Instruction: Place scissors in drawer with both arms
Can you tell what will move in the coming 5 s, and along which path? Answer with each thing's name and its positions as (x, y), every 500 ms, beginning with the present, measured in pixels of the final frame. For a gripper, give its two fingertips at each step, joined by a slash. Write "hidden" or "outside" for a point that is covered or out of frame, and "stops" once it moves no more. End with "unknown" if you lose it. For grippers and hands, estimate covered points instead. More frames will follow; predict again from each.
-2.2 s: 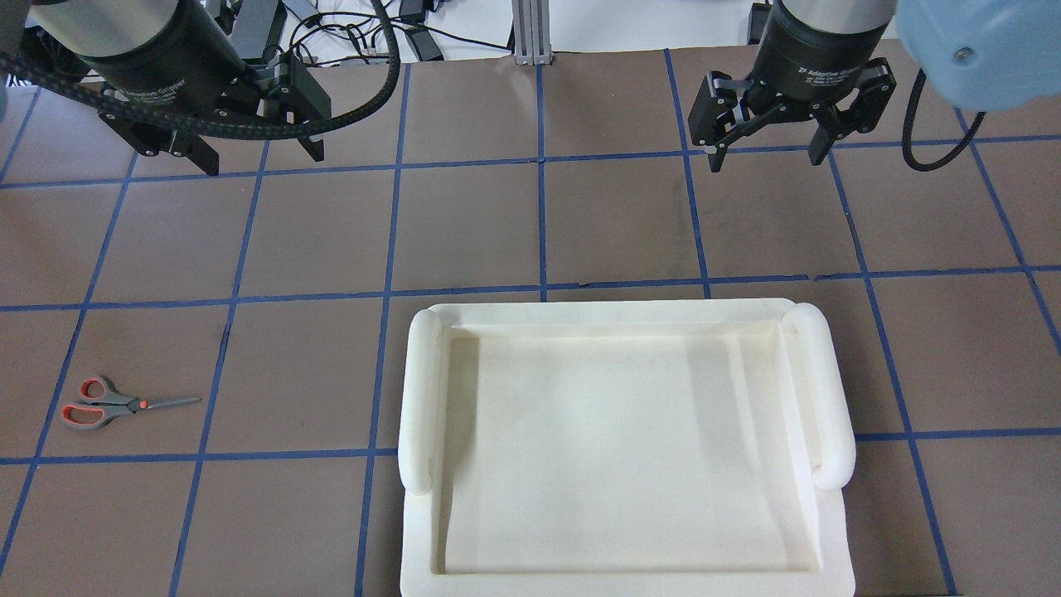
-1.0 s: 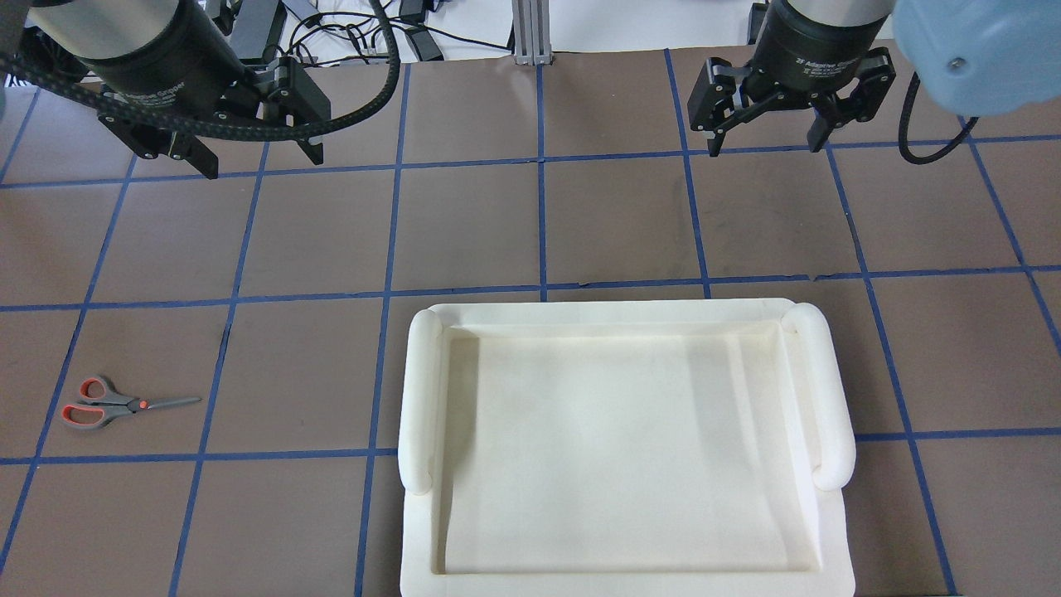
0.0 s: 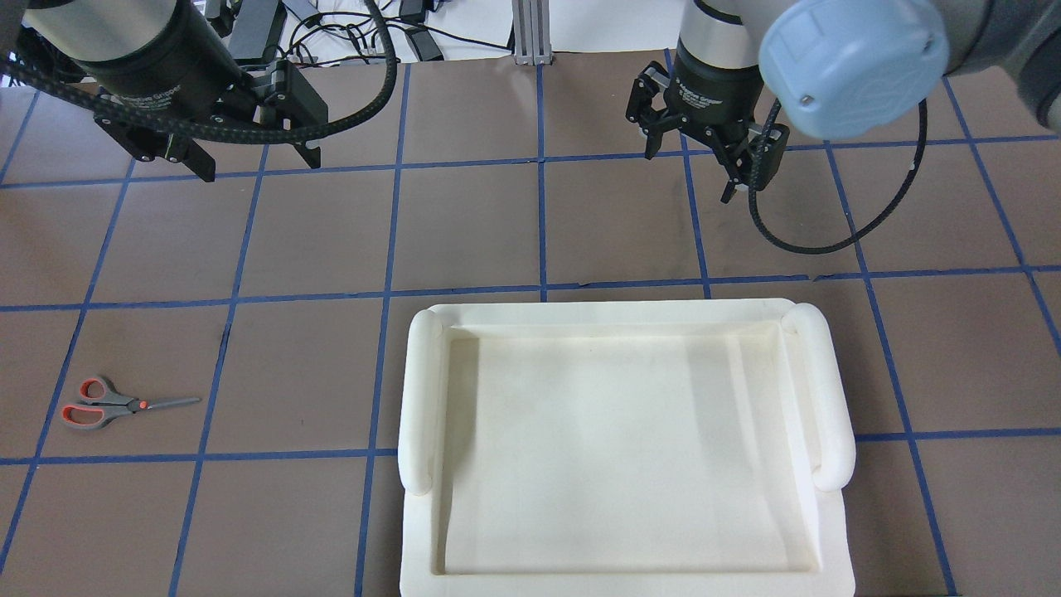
robot's left gripper: (218, 174)/(314, 160) (190, 203)/(279, 197) (141, 266)/(216, 269) (90, 303)/(132, 335) (85, 317)/(91, 370) (103, 345)/(92, 401) (119, 352)/(100, 407) (129, 371)/(108, 426) (135, 386)/(114, 442) stops
robot's right gripper: (658, 154)/(728, 194) (603, 190)/(654, 238) (585, 225)/(620, 274) (578, 245)/(606, 293) (576, 265)/(602, 311) (577, 276)/(600, 321) (574, 279)/(595, 324) (575, 287)/(595, 331) (575, 294)/(595, 337) stops

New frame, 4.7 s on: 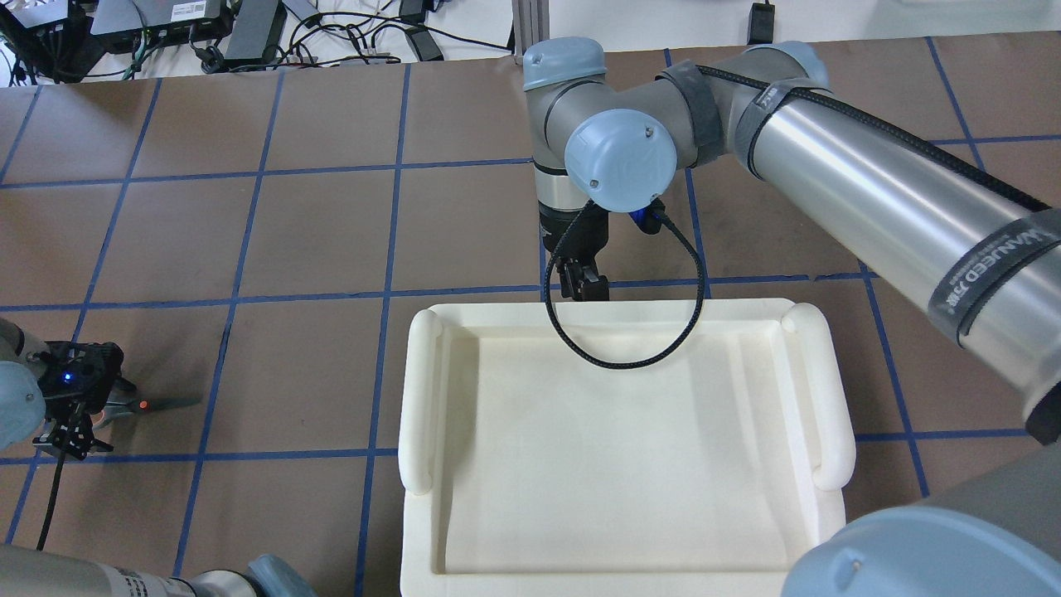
scissors with orange-grey handles: (119, 403) (119, 403) (119, 403) (121, 406) (121, 406) (120, 407) (114, 403) (92, 369) (71, 335) (74, 274) (120, 195)
wooden drawer with white handle: hidden hidden (591, 375) (586, 357) (586, 349) (588, 340) (590, 330) (590, 318) (590, 307) (591, 298) (592, 293)
robot's left gripper: (132, 391)/(111, 448) (137, 393)/(118, 445) (141, 397)/(125, 441) (135, 399)/(124, 430) (133, 397)/(123, 427) (138, 400)/(127, 430) (137, 401)/(127, 427) (129, 396)/(120, 419) (88, 360)/(79, 384) (77, 281)/(69, 305) (126, 195)/(124, 220)
robot's right gripper: (573, 297)/(594, 339) (570, 289)/(590, 331) (563, 268)/(586, 311) (557, 252)/(581, 295) (557, 241)/(582, 284) (563, 231)/(590, 273) (562, 223)/(591, 265) (556, 213)/(587, 253) (554, 202)/(585, 242) (561, 194)/(593, 233) (563, 190)/(595, 229)

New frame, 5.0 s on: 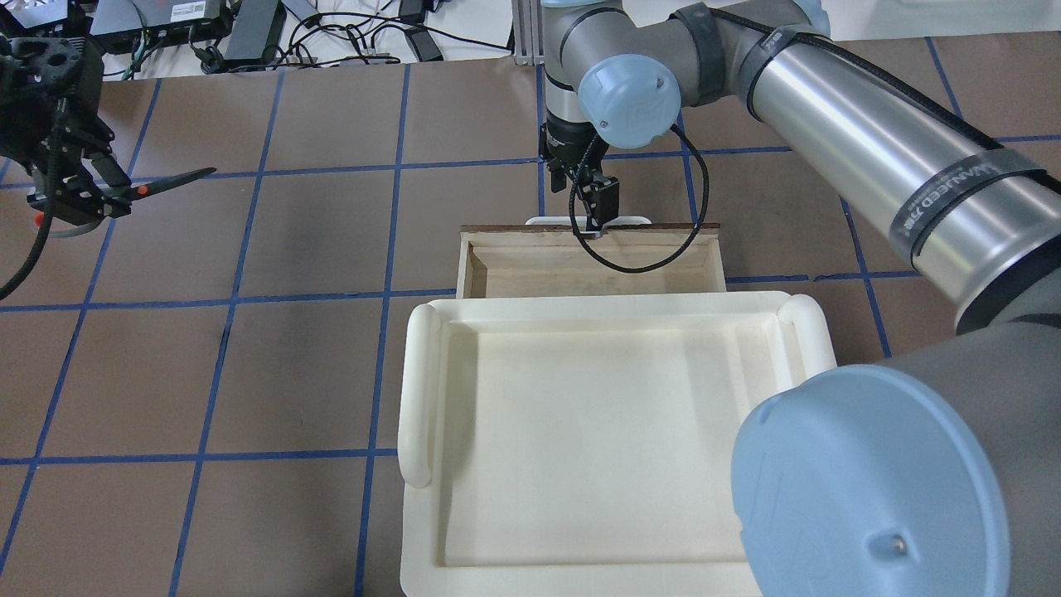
scissors with orange-grey handles: (116, 196) (218, 186) (294, 183) (320, 194) (345, 204) (414, 223) (494, 239) (551, 257) (570, 280) (577, 296) (584, 302)
robot's left gripper: (123, 196)/(120, 221) (219, 171)/(219, 198) (319, 179)/(318, 207) (352, 195)/(351, 223) (367, 204)/(368, 231) (423, 221)/(426, 247) (490, 232)/(496, 257) (554, 248)/(561, 272) (576, 272)/(583, 295) (578, 295)/(584, 318) (585, 301)/(592, 323)
robot's right gripper: (563, 190)/(595, 229) (558, 181)/(592, 220) (556, 179)/(591, 216) (554, 179)/(589, 216) (556, 173)/(591, 211) (567, 144)/(608, 185) (628, 97)/(694, 129) (710, 86)/(796, 94) (719, 107)/(811, 113) (698, 114)/(790, 114) (699, 122)/(791, 120)

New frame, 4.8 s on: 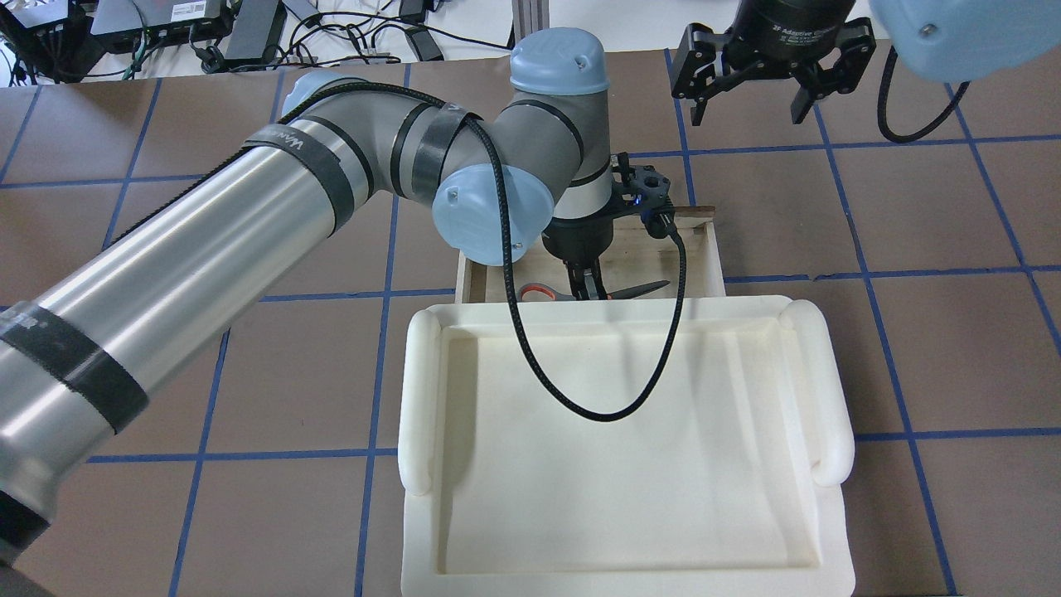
robot's left gripper: (584, 300)/(591, 322) (586, 304)/(593, 326) (586, 297)/(597, 327) (580, 280)/(594, 317) (503, 213)/(524, 248) (325, 142)/(360, 171) (197, 153)/(260, 160) (171, 175)/(256, 164) (161, 180)/(259, 166) stops

